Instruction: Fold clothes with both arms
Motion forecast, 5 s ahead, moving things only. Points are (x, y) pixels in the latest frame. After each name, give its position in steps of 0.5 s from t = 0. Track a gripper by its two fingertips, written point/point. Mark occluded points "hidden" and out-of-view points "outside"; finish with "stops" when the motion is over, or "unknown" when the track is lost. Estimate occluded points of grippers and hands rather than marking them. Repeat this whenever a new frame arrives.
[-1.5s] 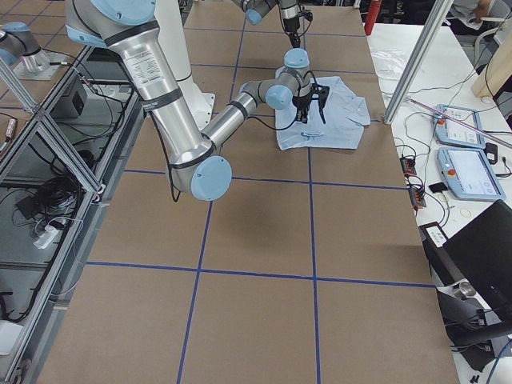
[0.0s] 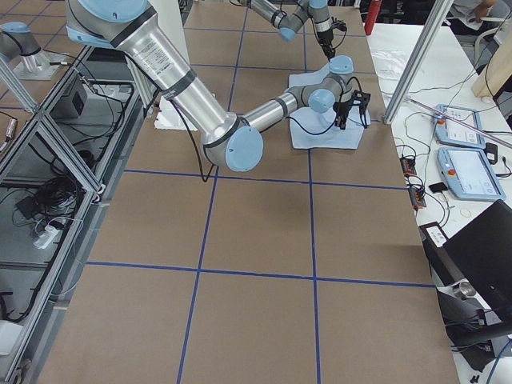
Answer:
light blue shirt: (328, 110) (328, 111) (327, 112) (327, 113) (327, 113) (327, 113) (327, 113) (322, 115) (307, 123) (291, 130) (279, 135)
robot's left gripper: (331, 65)/(331, 65) (331, 65)/(331, 65) (331, 64)/(332, 66) (328, 60)/(333, 65) (327, 59)/(333, 64) (326, 59)/(332, 64) (326, 59)/(332, 64) (326, 59)/(332, 64) (326, 58)/(332, 63) (324, 57)/(330, 61) (321, 55)/(326, 58)
robot's right gripper: (343, 129)/(343, 129) (344, 130)/(344, 130) (345, 127)/(344, 132) (338, 121)/(334, 136) (314, 135)/(310, 150) (305, 138)/(300, 153) (300, 140)/(297, 150) (298, 145)/(298, 146) (284, 143)/(284, 143) (252, 137)/(252, 137) (212, 132)/(212, 132)

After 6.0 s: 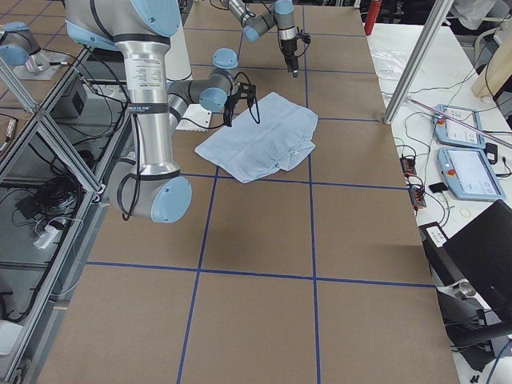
light blue shirt: (261, 138) (261, 138) (261, 138) (261, 138) (261, 138) (261, 138) (263, 137) (271, 133) (286, 128) (295, 126) (298, 126)
robot's left gripper: (289, 74)/(293, 79) (271, 87)/(276, 93) (269, 91)/(273, 97) (269, 92)/(273, 98) (270, 95)/(272, 98) (271, 97)/(271, 98) (278, 94)/(278, 94) (298, 91)/(298, 91) (323, 94)/(323, 94) (341, 93)/(341, 93) (343, 92)/(345, 94)
robot's right gripper: (234, 109)/(231, 126) (243, 106)/(240, 123) (244, 106)/(241, 123) (245, 106)/(242, 123) (246, 107)/(242, 124) (246, 107)/(243, 124) (248, 108)/(244, 125) (250, 109)/(246, 126) (251, 112)/(247, 129) stops

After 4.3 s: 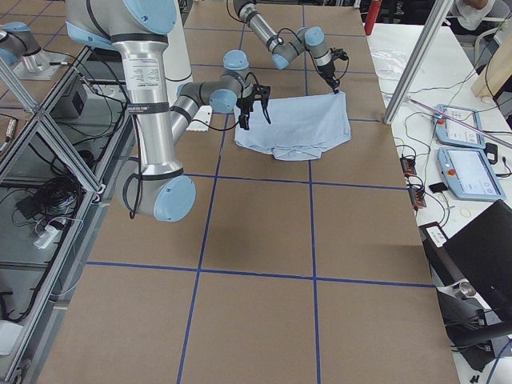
robot's left gripper: (336, 93)/(336, 93) (344, 93)/(344, 93) (340, 89)/(346, 93) (318, 82)/(324, 86) (284, 80)/(290, 84) (256, 93)/(263, 98) (249, 95)/(255, 101) (244, 98)/(250, 104) (244, 99)/(249, 105) stops

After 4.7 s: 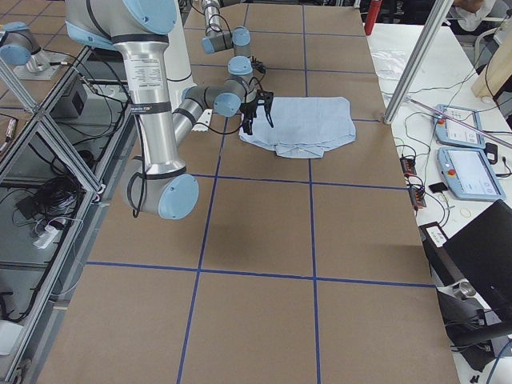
robot's right gripper: (254, 118)/(250, 134) (255, 119)/(251, 135) (257, 117)/(251, 132) (257, 120)/(248, 134) (255, 125)/(246, 137) (252, 130)/(243, 141) (250, 129)/(241, 140) (249, 127)/(240, 138) (249, 128)/(240, 139) (249, 129)/(240, 139) (248, 132)/(242, 138)

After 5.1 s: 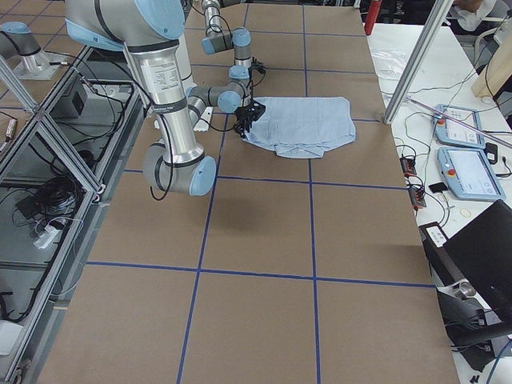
light blue shirt: (299, 126) (297, 125) (296, 123) (294, 122) (280, 121) (271, 119) (275, 120) (279, 121) (283, 121) stops
robot's left gripper: (246, 103)/(246, 103) (246, 103)/(246, 103) (245, 99)/(245, 99) (239, 88)/(239, 89) (226, 82)/(226, 82) (220, 79)/(220, 79) (235, 76)/(235, 77) (269, 80)/(269, 80) (293, 84)/(293, 84) (302, 89)/(302, 89) (303, 90)/(303, 90)
robot's right gripper: (247, 133)/(243, 137) (247, 132)/(247, 133) (250, 124)/(249, 124) (245, 119)/(244, 119) (224, 113)/(223, 113) (216, 108)/(216, 109) (236, 108)/(236, 108) (268, 112)/(268, 112) (298, 115)/(298, 115) (309, 120)/(309, 120) (312, 121)/(312, 122)

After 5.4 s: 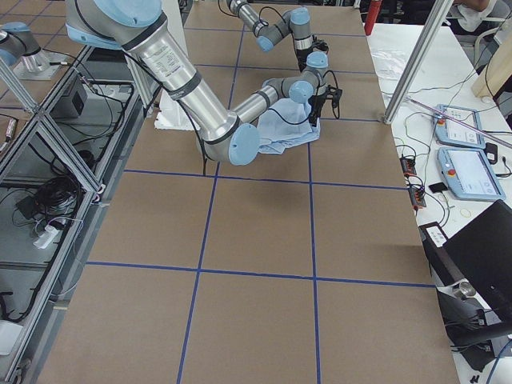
robot's left gripper: (307, 85)/(310, 87) (310, 73)/(317, 79) (302, 59)/(305, 65) (287, 39)/(286, 45) (285, 16)/(282, 23) outside/(284, 5) outside/(286, 4) outside/(284, 4) outside/(280, 3) stops
robot's right gripper: (317, 118)/(314, 126) (320, 113)/(315, 127) (323, 135)/(323, 150) (315, 177)/(318, 195) (294, 227)/(302, 251) (271, 259)/(279, 287) (268, 265)/(274, 293) (265, 257)/(267, 286) (266, 248)/(265, 278) (268, 243)/(265, 272) (268, 244)/(264, 273)

